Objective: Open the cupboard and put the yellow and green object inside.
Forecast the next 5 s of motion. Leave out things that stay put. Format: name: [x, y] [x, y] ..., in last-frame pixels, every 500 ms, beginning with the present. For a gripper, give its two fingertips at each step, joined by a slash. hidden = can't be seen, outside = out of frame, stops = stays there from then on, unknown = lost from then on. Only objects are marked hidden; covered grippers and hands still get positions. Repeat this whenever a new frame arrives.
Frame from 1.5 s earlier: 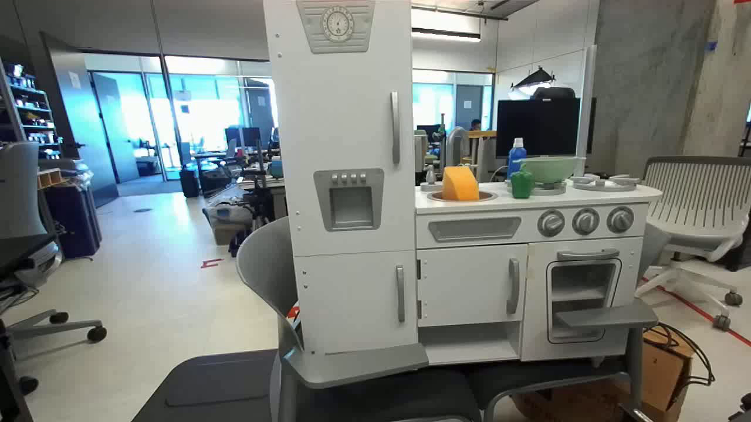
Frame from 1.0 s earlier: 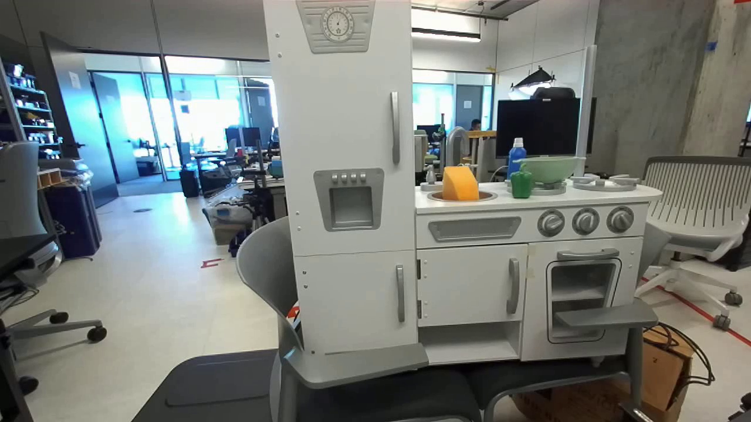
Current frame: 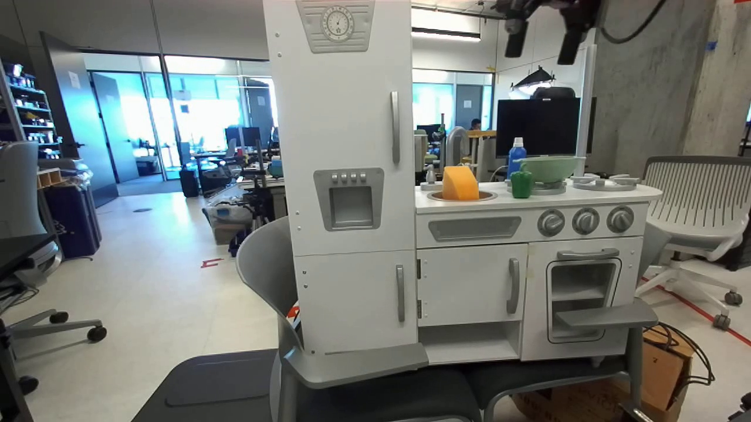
gripper: [565, 64]/[516, 59] [472, 101]/[428, 101] [420, 112]/[376, 112] [424, 115]/[380, 115] [401, 126]/[353, 127] [396, 116]/[350, 125] [410, 116]/[366, 132] [419, 120]/[377, 135] [406, 132]/[387, 140] [403, 134]/[393, 138] [401, 136]/[390, 140]

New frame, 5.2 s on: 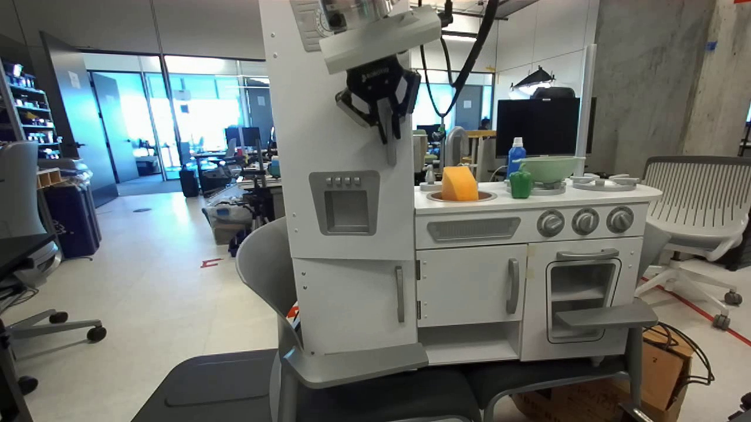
white cupboard door with grey handle: [343, 130] [323, 136] [309, 140] [294, 141] [268, 140] [235, 136] [202, 133] stops
gripper: [397, 136]/[385, 141] [365, 141]/[351, 145] [324, 161]/[294, 169] [309, 164]/[239, 181] [230, 84]/[118, 98] outside outside [572, 35]/[527, 51] [549, 124]/[508, 136] [527, 157]/[487, 166] [488, 173]/[452, 178]

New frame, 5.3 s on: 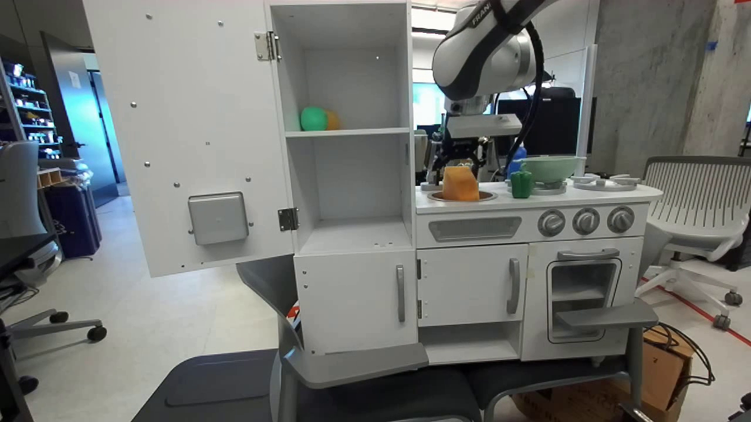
yellow-orange sponge: [460, 185] [456, 185] [453, 179] [454, 156] [458, 130] [439, 96] [409, 74] [394, 75] [379, 81] [368, 87] [370, 95]
gripper: [473, 180]/[439, 184] [463, 192]/[443, 195] [449, 186]/[444, 187] [452, 156]/[447, 157] [451, 134]/[445, 135] [431, 95]/[424, 97] [401, 69]/[395, 71] [391, 73]/[385, 76] [375, 74]/[369, 76] [361, 80]/[355, 83] [367, 88]/[362, 91]

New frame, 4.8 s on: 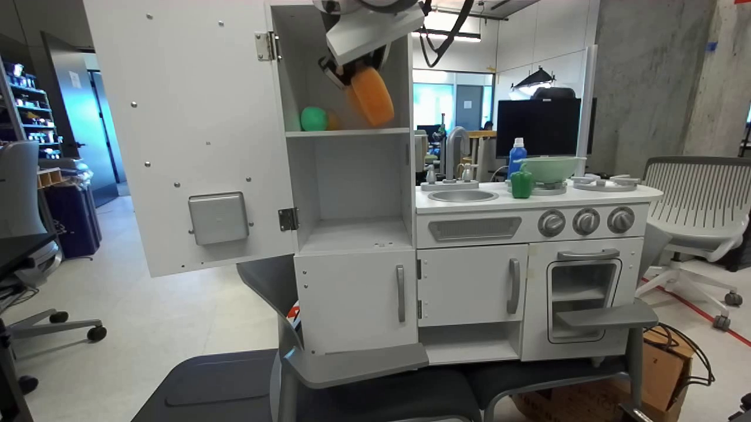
yellow-orange sponge: [371, 96] [368, 94] [364, 94] [360, 95] [351, 104] [341, 114] stops
gripper: [366, 88]/[360, 91] [366, 84]/[358, 88] [373, 76]/[345, 91] [376, 71]/[339, 90] [351, 75]/[313, 95] [327, 61]/[285, 82] [303, 53]/[254, 76] [391, 11]/[340, 39] [574, 26]/[527, 56] [645, 108]/[592, 124] [599, 152]/[548, 158]

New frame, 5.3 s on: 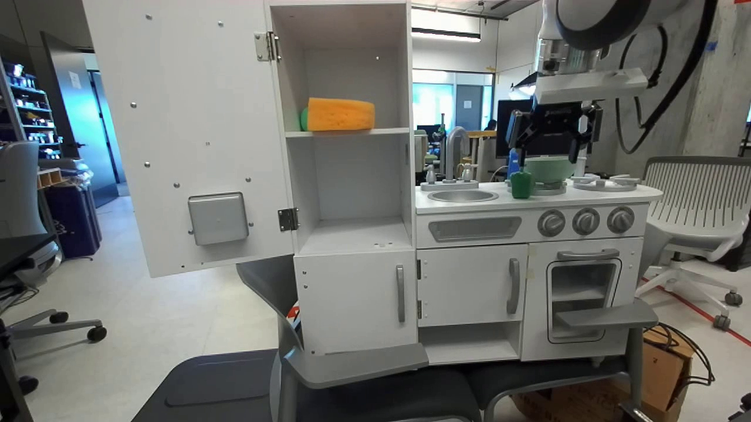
green toy bell pepper: [521, 184] [521, 184] [515, 184] [509, 184] [499, 181] [483, 174] [455, 179] [428, 184] [392, 199] [375, 208] [381, 219]
gripper: [571, 160]/[523, 164] [545, 168]/[503, 172] [527, 177]/[487, 184] [522, 185]/[487, 193] [514, 188]/[495, 193] [494, 179]/[475, 184] [460, 175]/[439, 183] [448, 178]/[427, 189] [400, 200]/[382, 213] [389, 206]/[374, 219] [389, 210]/[376, 223]

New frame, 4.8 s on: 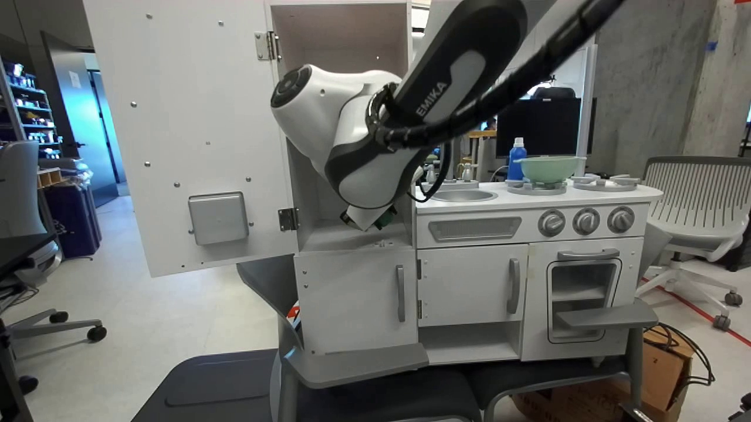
gripper: [392, 211]/[379, 225] [388, 204]/[371, 223] [390, 192]/[364, 220] [360, 190]/[332, 219] [343, 167]/[311, 196] [382, 155]/[350, 180] [413, 150]/[381, 174] [414, 115]/[384, 137] outside outside outside

